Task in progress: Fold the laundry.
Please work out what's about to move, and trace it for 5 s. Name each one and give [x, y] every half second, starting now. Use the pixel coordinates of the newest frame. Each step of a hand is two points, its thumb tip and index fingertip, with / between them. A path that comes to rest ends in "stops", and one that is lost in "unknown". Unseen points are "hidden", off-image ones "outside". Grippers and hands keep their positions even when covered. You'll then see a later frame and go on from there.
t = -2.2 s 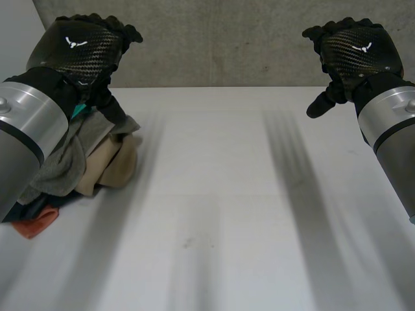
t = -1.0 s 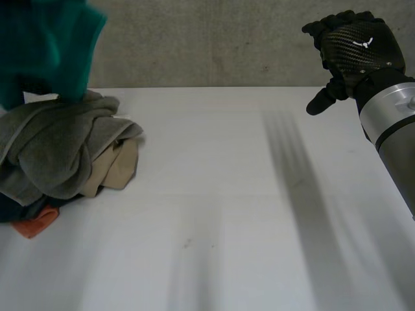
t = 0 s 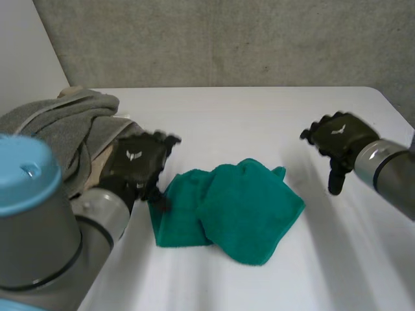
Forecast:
green towel: [228, 209] [227, 208] [243, 206] [254, 191] [225, 152] [202, 204] [201, 203] [212, 178] [241, 149] [267, 166] [239, 95]
left robot hand: [166, 208]/[179, 140] [158, 239]/[166, 196] [169, 214]/[176, 189] [176, 163]/[184, 148] [161, 85]/[171, 66] [156, 177]/[170, 146] [136, 206]/[152, 146] [134, 201]/[144, 144] [174, 192]/[179, 163] [145, 135]/[153, 117] [144, 77]/[154, 57]
right robot hand: [335, 191]/[302, 135] [284, 201]/[259, 168] [291, 189]/[271, 161] [302, 188]/[283, 161] [280, 216]/[256, 185] [267, 180]/[244, 126] [218, 198]/[206, 161] [230, 132]/[214, 105] [258, 59]/[241, 33] [331, 107]/[318, 89] [354, 85]/[344, 60]

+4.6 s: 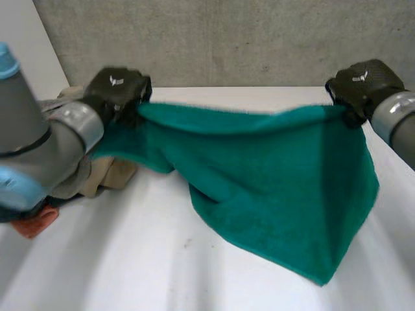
green towel: [272, 170] [230, 76] [227, 125] [224, 174] [207, 209] [204, 230] [212, 219] [224, 200] [234, 185] [231, 181] [228, 165]
yellow and black reacher tool: hidden hidden hidden [327, 62] [369, 60] hidden hidden hidden hidden hidden hidden
left robot hand: [137, 122]/[147, 104] [146, 66]/[156, 45] [134, 141]/[145, 119] [121, 216]/[134, 193] [119, 223]/[133, 196] [117, 227]/[132, 198] [119, 224]/[134, 195] [123, 219]/[138, 191] [127, 211]/[143, 183] [129, 181]/[146, 151] [131, 135]/[142, 111]
right robot hand: [348, 121]/[335, 104] [355, 76]/[346, 49] [351, 152]/[334, 114] [346, 227]/[322, 179] [341, 205]/[308, 153] [268, 247]/[219, 211] [252, 248]/[206, 215] [289, 200]/[264, 157] [315, 171]/[305, 124] [296, 209]/[283, 180] [327, 164]/[314, 152]

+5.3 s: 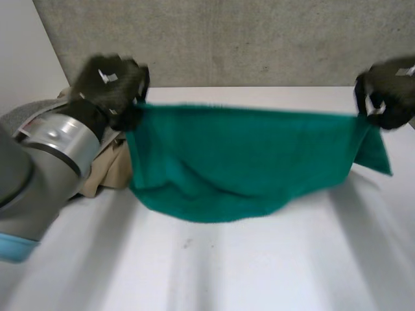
green towel: [250, 155] [211, 113] [193, 116] [176, 119] [197, 100] [244, 68] [266, 139] [269, 164] [270, 167] [272, 166] [263, 194]
left robot hand: [134, 124]/[143, 104] [137, 6]/[146, 0] outside outside outside outside [138, 152]/[147, 133] [133, 152]/[143, 131] [129, 153]/[139, 131] [128, 156]/[137, 133] [99, 245]/[113, 224]
right robot hand: [376, 122]/[362, 113] [388, 47]/[383, 23] [329, 92]/[323, 70] [270, 137]/[263, 118] [296, 110]/[289, 93] [378, 33]/[371, 18] [352, 137]/[338, 119] [353, 207]/[341, 175] [370, 224]/[360, 188] [391, 192]/[380, 169] outside

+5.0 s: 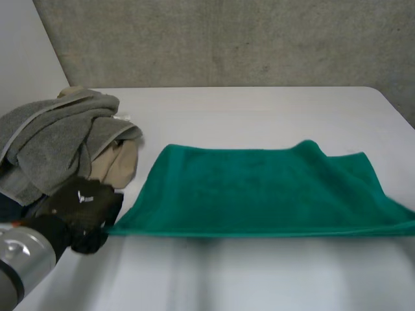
green towel: [263, 194] [266, 146] [266, 69] [264, 137] [263, 184] [263, 174] [263, 174] [263, 174] [262, 174] [269, 174] [308, 183]
left robot hand: [99, 245]/[113, 224] [114, 132]/[128, 111] [122, 40]/[129, 21] [120, 167]/[133, 146] [132, 202]/[147, 182] [149, 149]/[160, 127] [159, 153]/[177, 110] [157, 170]/[176, 119] [155, 169]/[174, 114] [158, 167]/[175, 110] [156, 163]/[174, 104]
right robot hand: outside outside outside [412, 149]/[403, 133] [397, 187]/[384, 171] [379, 151]/[367, 126] [386, 162]/[372, 116] [406, 187]/[392, 153] [407, 187]/[392, 143] [400, 186]/[387, 168] [410, 143]/[399, 118]

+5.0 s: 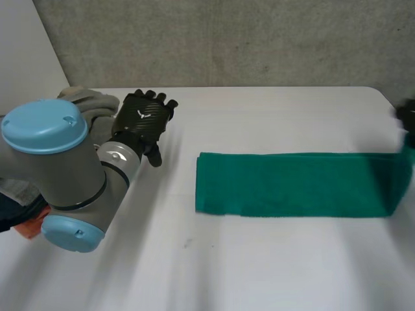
green towel: [308, 183] [276, 185] [248, 186] [237, 187] [235, 196] [235, 196] [235, 196] [237, 196] [331, 139] [392, 136] [392, 136]
left robot hand: [156, 163]/[174, 104] [179, 165]/[201, 107] [194, 166]/[217, 108] [174, 163]/[196, 101] [193, 182]/[206, 123] [217, 191]/[226, 134] [223, 158]/[250, 94] [241, 168]/[290, 102] [256, 154]/[314, 79] [259, 154]/[316, 80] [167, 133]/[199, 83]
right robot hand: [410, 143]/[399, 118] [357, 179]/[344, 151] [298, 208]/[283, 180] [217, 211]/[197, 190] [258, 198]/[231, 146] [277, 205]/[259, 156] [287, 208]/[274, 162] [268, 213]/[258, 185] [360, 135]/[357, 115] [413, 144]/[414, 126] [369, 156]/[356, 119]

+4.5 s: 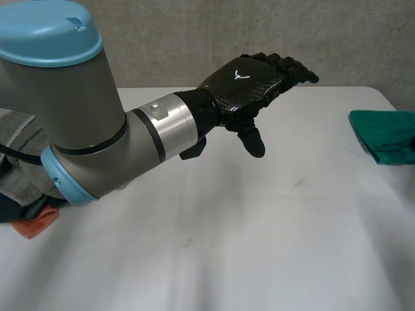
grey towel: [58, 143] [60, 143] [62, 143] [133, 123] [169, 150] [204, 178] [203, 177] [207, 164] [228, 152] [242, 162] [238, 164]
left robot hand: [259, 154]/[316, 80] [167, 133]/[199, 83] [75, 113]/[83, 87] [180, 66]/[188, 44] [162, 131]/[176, 94] [143, 196]/[165, 144] [139, 209]/[158, 165] [139, 183]/[154, 151] [135, 129]/[144, 111] [135, 135]/[143, 119] [134, 154]/[143, 136]
right robot hand: [413, 144]/[414, 126] [369, 156]/[356, 119] [325, 168]/[298, 112] [329, 170]/[303, 109] [305, 184]/[277, 129] [280, 199]/[250, 148] [285, 171]/[256, 140] [289, 144]/[273, 126] [327, 102]/[316, 84] [344, 113]/[331, 96] [336, 149]/[322, 130]

